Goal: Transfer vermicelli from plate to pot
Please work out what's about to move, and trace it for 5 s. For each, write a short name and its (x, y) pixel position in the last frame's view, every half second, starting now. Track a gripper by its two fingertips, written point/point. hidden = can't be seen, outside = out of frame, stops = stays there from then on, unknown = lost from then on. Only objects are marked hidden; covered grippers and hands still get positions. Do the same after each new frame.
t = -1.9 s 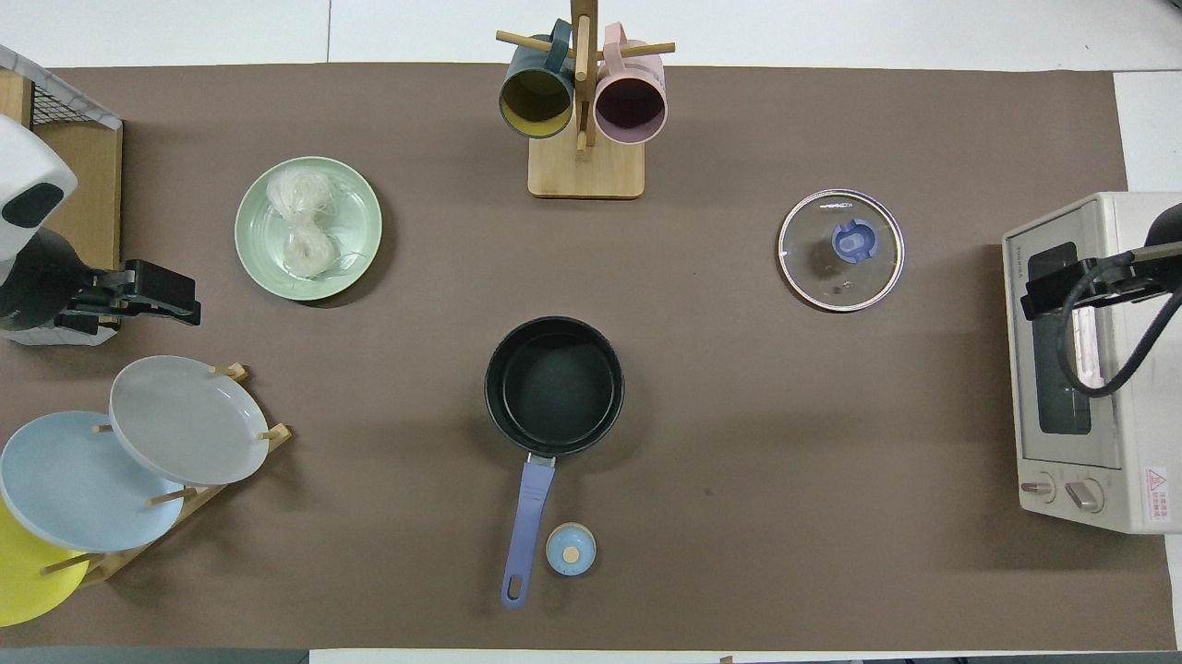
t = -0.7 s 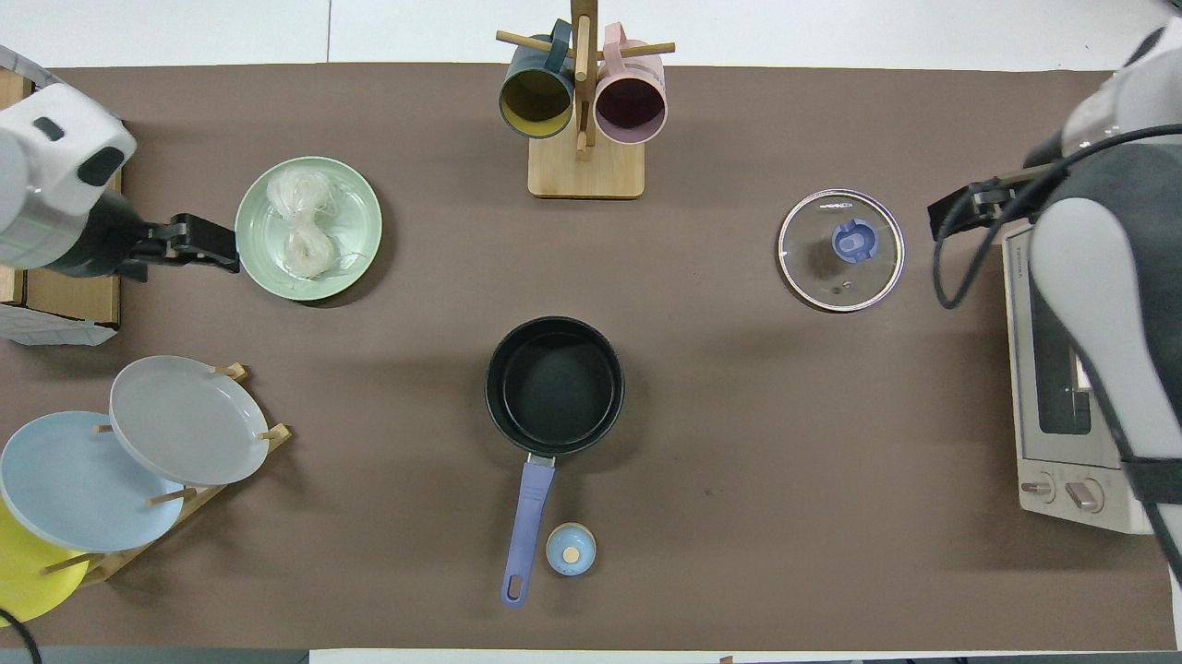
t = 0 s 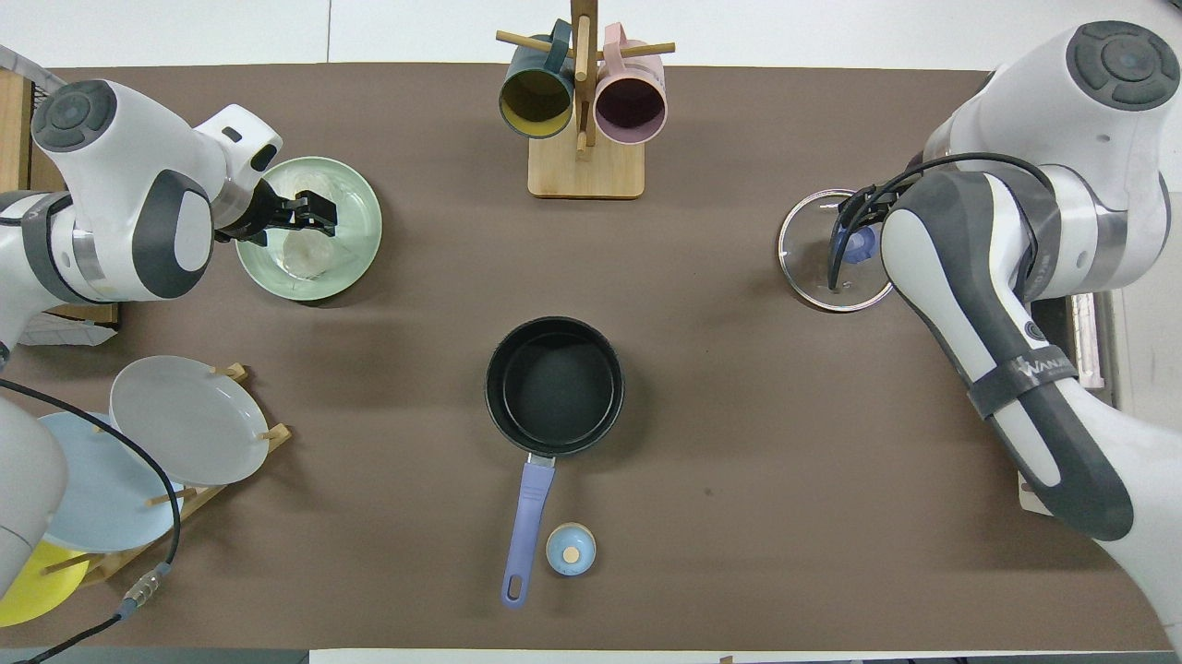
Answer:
white vermicelli bundle: (303, 221) (304, 215) (308, 204) (394, 256) (510, 362) (550, 394) (547, 389) (547, 387) hidden hidden hidden
glass lid with blue knob: (840, 249) (840, 249) (840, 249) (840, 249) (840, 249) (848, 246) (813, 270) (684, 320) hidden hidden hidden
robot's left gripper: (321, 220)/(258, 229) (303, 226)/(288, 227) (295, 205)/(281, 209) (462, 302)/(446, 306) (559, 401)/(545, 405) (553, 389)/(536, 394) (434, 326)/(349, 347) (212, 290)/(118, 295) (207, 295)/(112, 300) (178, 300)/(79, 308) (176, 299)/(77, 306)
robot's right gripper: (915, 217)/(845, 229) (881, 228)/(818, 244) (877, 227)/(820, 248) (868, 232)/(826, 247) (869, 230)/(827, 245) (885, 224)/(839, 241) (878, 246)/(826, 264) (731, 286)/(674, 297) (607, 346)/(552, 352) (583, 353)/(530, 358) (570, 366)/(519, 370)

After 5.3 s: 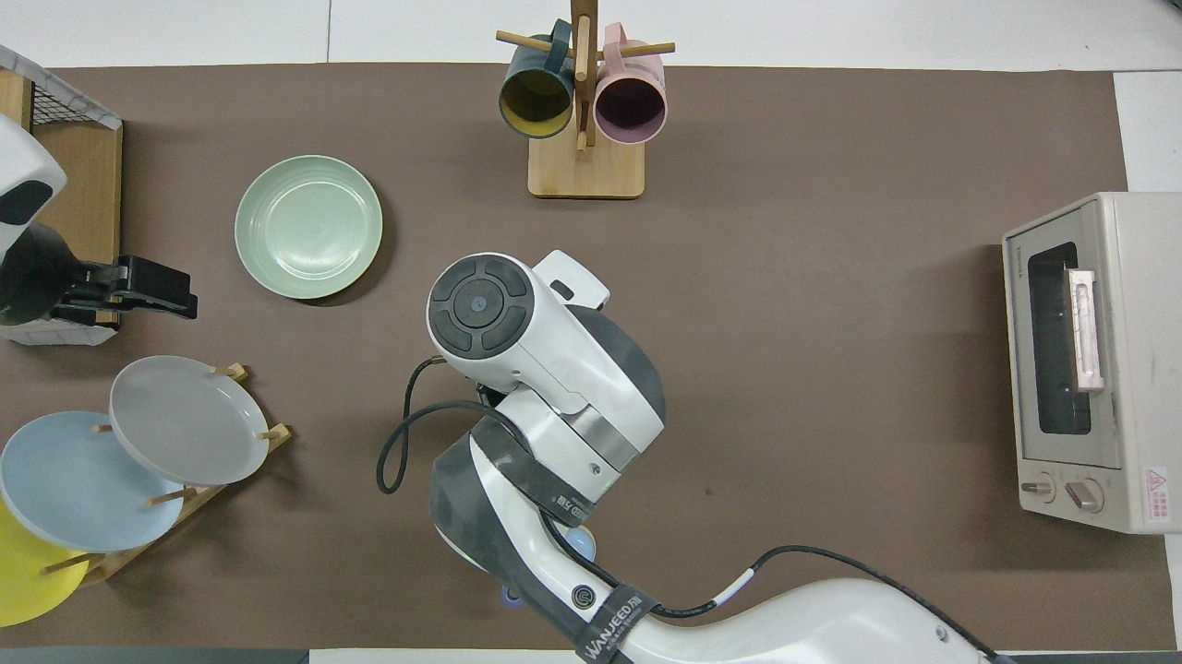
robot's right gripper: (571, 366)/(519, 370) (571, 366)/(520, 370) (572, 368)/(521, 372) (575, 369)/(524, 373) (582, 370)/(531, 374) (584, 367)/(532, 368) (584, 370)/(532, 371) (582, 375)/(530, 375) (581, 380)/(530, 379) (588, 379)/(519, 377) (644, 322)/(565, 318)

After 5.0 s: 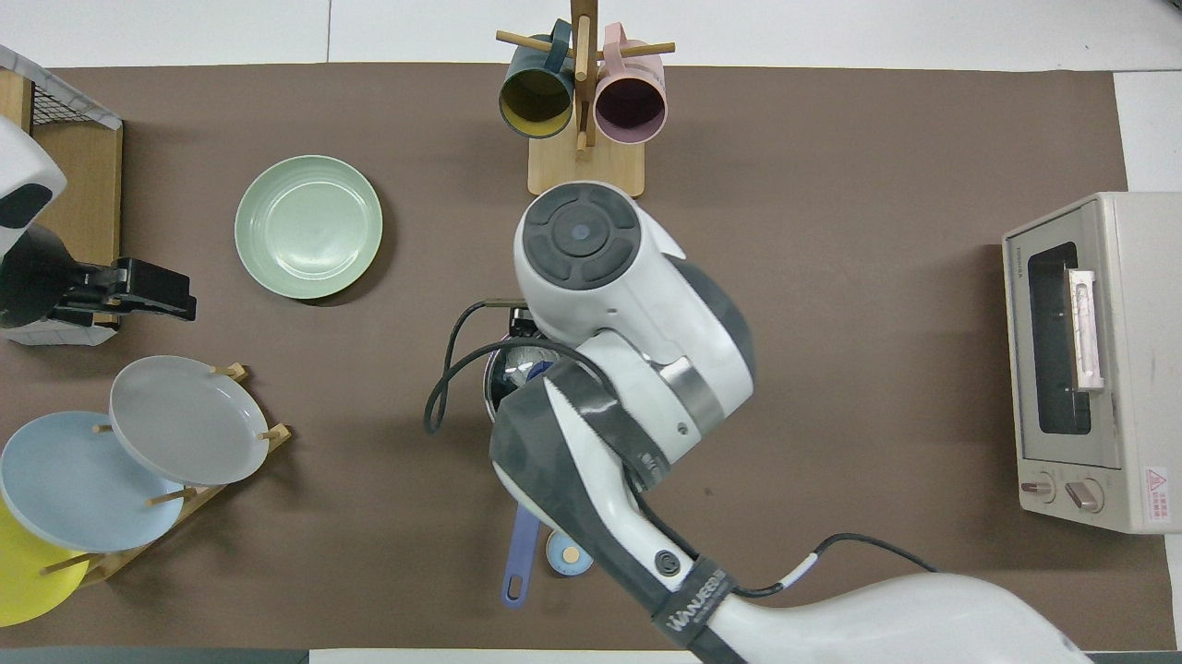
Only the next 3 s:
robot's right gripper: (631, 332)/(553, 328) (827, 262)/(736, 261) (1059, 276)/(955, 288) (1104, 311)/(1004, 324) (1111, 317)/(1010, 330) (1110, 308)/(1009, 321) (1125, 299)/(1021, 312)

